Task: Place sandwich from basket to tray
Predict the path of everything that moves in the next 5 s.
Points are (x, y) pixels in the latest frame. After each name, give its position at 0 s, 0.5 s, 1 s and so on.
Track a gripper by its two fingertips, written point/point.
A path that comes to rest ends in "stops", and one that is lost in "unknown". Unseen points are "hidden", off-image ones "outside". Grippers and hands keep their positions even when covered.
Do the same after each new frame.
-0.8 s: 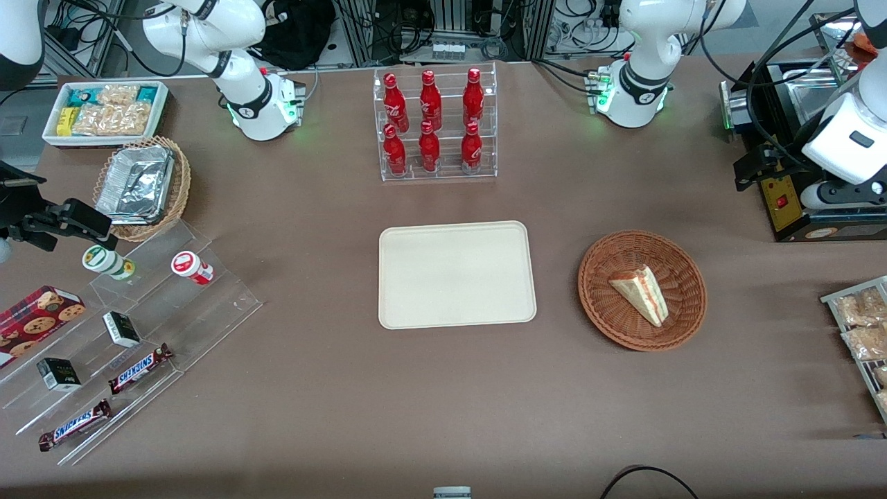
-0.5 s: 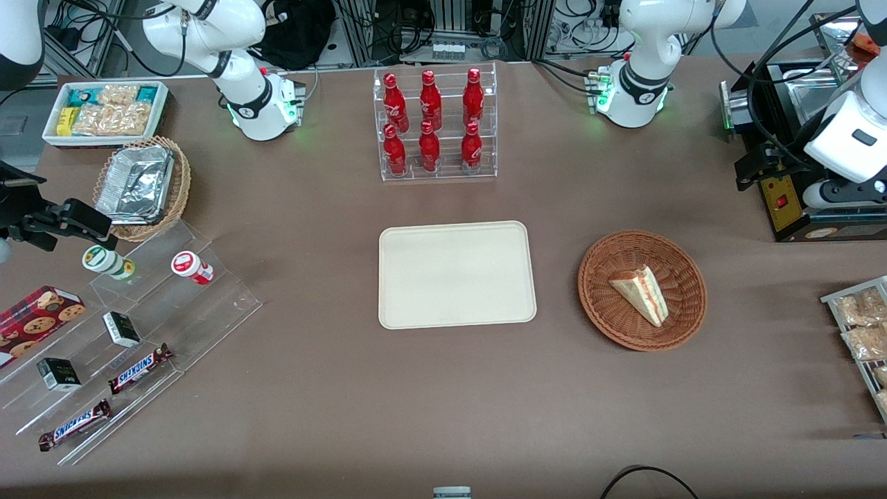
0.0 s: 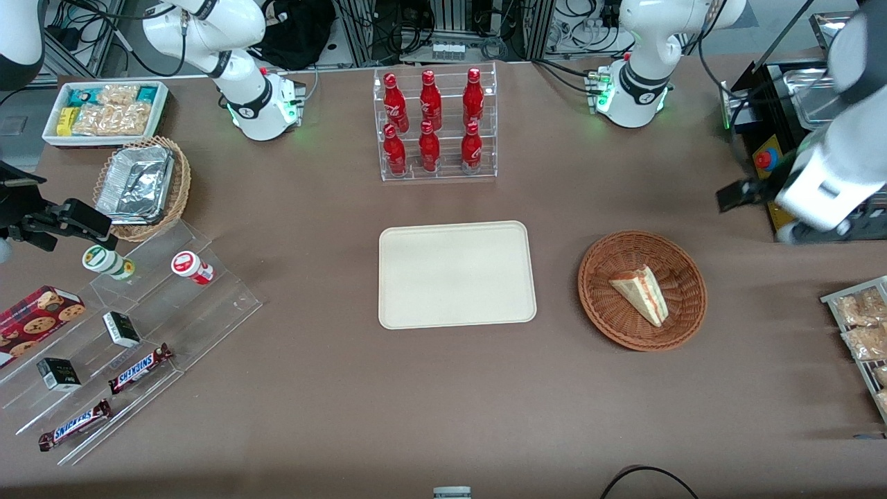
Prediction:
triangular sandwich: (640, 294) (640, 294) (640, 294) (640, 294) (641, 298) (628, 293) (520, 285) (483, 283) (458, 283) stops
gripper: (721, 209)/(776, 202) (663, 273)/(703, 257) (631, 288)/(658, 265) (626, 292)/(651, 270) (636, 292)/(646, 283) (623, 283)/(634, 276) (518, 263)/(524, 261) (467, 265)/(474, 265) (456, 269)/(462, 268) (444, 265)/(461, 264) (437, 263)/(476, 258)

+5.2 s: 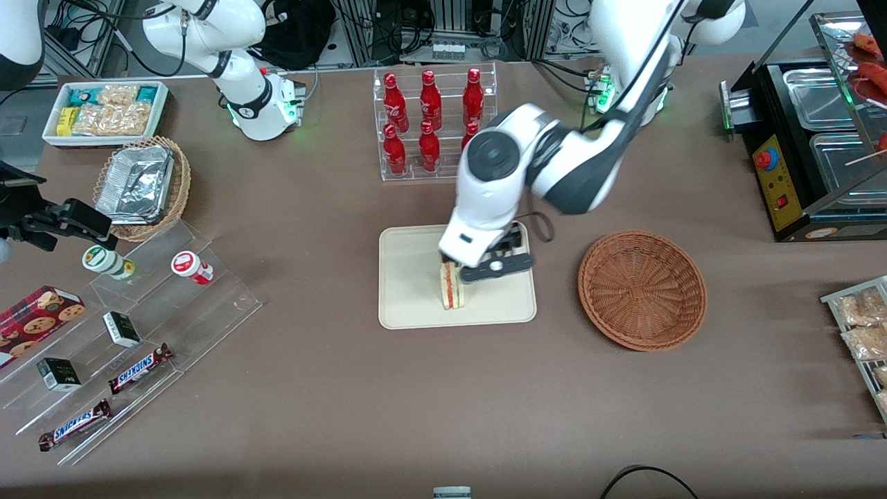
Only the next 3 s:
gripper: (458, 264)/(501, 254) (559, 241)/(606, 222) (672, 213)/(725, 199) (714, 207)/(770, 199) (719, 204)/(774, 196) (731, 197)/(788, 194) (736, 174)/(794, 170)

